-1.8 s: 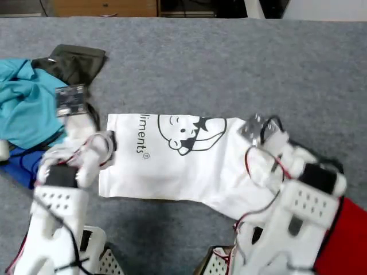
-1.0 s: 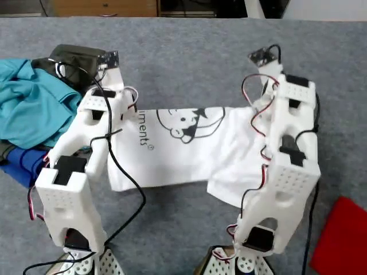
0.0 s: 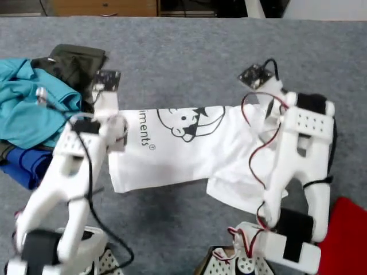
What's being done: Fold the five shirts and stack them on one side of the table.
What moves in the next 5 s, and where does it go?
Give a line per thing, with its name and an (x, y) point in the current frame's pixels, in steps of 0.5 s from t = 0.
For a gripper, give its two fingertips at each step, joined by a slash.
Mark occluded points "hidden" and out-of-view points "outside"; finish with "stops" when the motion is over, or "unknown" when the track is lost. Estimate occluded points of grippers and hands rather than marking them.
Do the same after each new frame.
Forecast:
left gripper: (123, 149)/(114, 151) (122, 167)/(113, 168) (121, 184)/(113, 186) (121, 194)/(114, 195) (117, 183)/(108, 186) (127, 184)/(115, 188) (129, 186)/(117, 190) (128, 186)/(118, 191) (128, 176)/(119, 180) (129, 160)/(121, 163) (132, 158)/(122, 163)
right gripper: (264, 144)/(272, 139) (267, 164)/(274, 158) (271, 183)/(277, 177) (272, 196)/(278, 190) (272, 196)/(278, 190) (272, 196)/(278, 190) (272, 196)/(278, 190) (272, 195)/(279, 189) (271, 201)/(278, 195) (268, 209)/(276, 201) (262, 213)/(271, 203)

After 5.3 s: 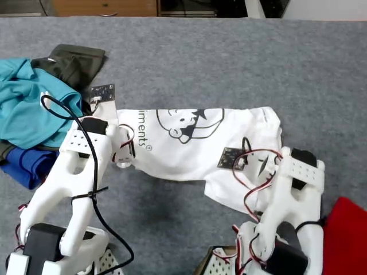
left gripper: (134, 159)/(122, 165) (133, 151)/(121, 156) (132, 144)/(120, 148) (134, 140)/(119, 146) (131, 155)/(111, 159) (132, 161)/(110, 166) (135, 160)/(115, 164) (134, 160)/(116, 163) (131, 159)/(113, 161) (128, 157)/(109, 159) (125, 174)/(107, 174)
right gripper: (257, 214)/(268, 203) (260, 205)/(271, 194) (262, 199)/(273, 188) (261, 210)/(272, 199) (268, 216)/(279, 205) (268, 218)/(279, 207) (267, 217)/(278, 206) (268, 213)/(279, 203) (270, 206)/(280, 196) (272, 200)/(281, 190) (271, 195)/(278, 187)

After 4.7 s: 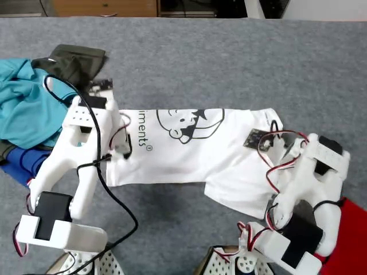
white printed T-shirt: (200, 154) (200, 154) (201, 153) (203, 151) (201, 139) (199, 123) (199, 122) (199, 135) (200, 141) (201, 144) (200, 146)
left gripper: (127, 157)/(108, 158) (124, 186)/(106, 184) (127, 168)/(114, 167) (131, 150)/(123, 150) (126, 99)/(119, 100) (126, 68)/(119, 69) (122, 84)/(115, 85) (118, 116)/(112, 116) (117, 141)/(112, 141) (116, 155)/(111, 155) (116, 162)/(111, 162)
right gripper: (273, 197)/(282, 188) (269, 193)/(276, 187) (270, 187)/(277, 181) (272, 181)/(277, 175) (269, 134)/(275, 129) (273, 83)/(279, 78) (274, 69)/(280, 65) (271, 105)/(277, 101) (263, 160)/(269, 154) (259, 189)/(265, 183) (258, 202)/(264, 196)

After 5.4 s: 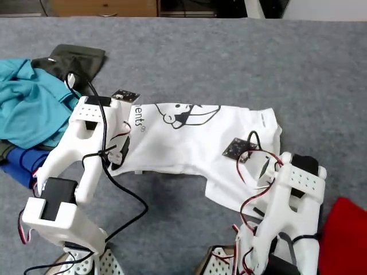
left gripper: (116, 168)/(111, 167) (120, 171)/(109, 167) (124, 174)/(107, 168) (118, 131)/(103, 131) (115, 107)/(103, 110) (115, 111)/(107, 112) (114, 106)/(107, 107) (117, 122)/(110, 123) (122, 122)/(114, 123) (114, 139)/(106, 141) (104, 159)/(95, 162)
right gripper: (256, 212)/(263, 206) (257, 215)/(266, 205) (259, 219)/(270, 205) (248, 177)/(259, 165) (244, 146)/(256, 136) (252, 130)/(261, 123) (259, 117)/(268, 111) (262, 120)/(270, 115) (272, 110)/(280, 105) (292, 109)/(299, 104) (303, 121)/(310, 115)

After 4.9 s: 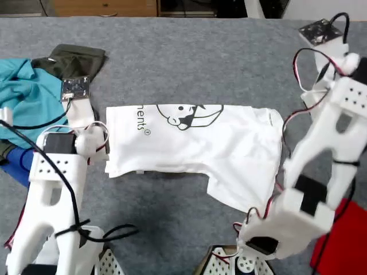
white printed T-shirt: (201, 148) (201, 148) (201, 148) (201, 148) (202, 147) (204, 147) (204, 147) (204, 147) (203, 146) (203, 145) (201, 140)
left gripper: (106, 158)/(97, 160) (95, 166)/(85, 168) (93, 165)/(84, 168) (99, 161)/(90, 163) (110, 155)/(101, 156) (120, 148)/(112, 150) (110, 167)/(101, 170) (94, 180)/(85, 183) stops
right gripper: (309, 112)/(317, 106) (279, 159)/(286, 153) (276, 155)/(283, 149) (275, 150)/(282, 144) (274, 143)/(282, 137) (274, 136)/(282, 131) (264, 172)/(270, 164) (249, 206)/(255, 192) (242, 209)/(246, 195) (243, 205)/(245, 198) (259, 171)/(261, 164)

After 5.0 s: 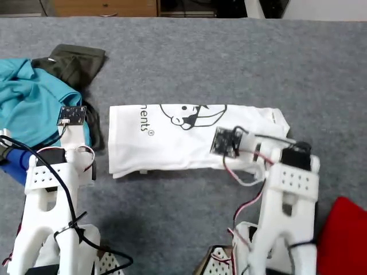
white printed T-shirt: (201, 140) (199, 137) (198, 137) (198, 137) (198, 137) (198, 137) (198, 137) (197, 137) (189, 137) (203, 135) (210, 134)
left gripper: (94, 181)/(85, 184) (94, 181)/(85, 184) (94, 181)/(85, 184) (93, 176)/(83, 179) (115, 157)/(94, 159) (121, 146)/(100, 151) (122, 136)/(102, 146) (122, 136)/(106, 141) (113, 133)/(105, 135) (167, 127)/(160, 126) (196, 124)/(189, 121)
right gripper: (259, 171)/(261, 164) (261, 144)/(263, 137) (249, 135)/(251, 127) (237, 139)/(245, 125) (267, 128)/(281, 125) (272, 129)/(286, 126) (272, 128)/(286, 125) (272, 128)/(286, 125) (291, 123)/(304, 124) (305, 125)/(318, 128) (312, 126)/(325, 129)

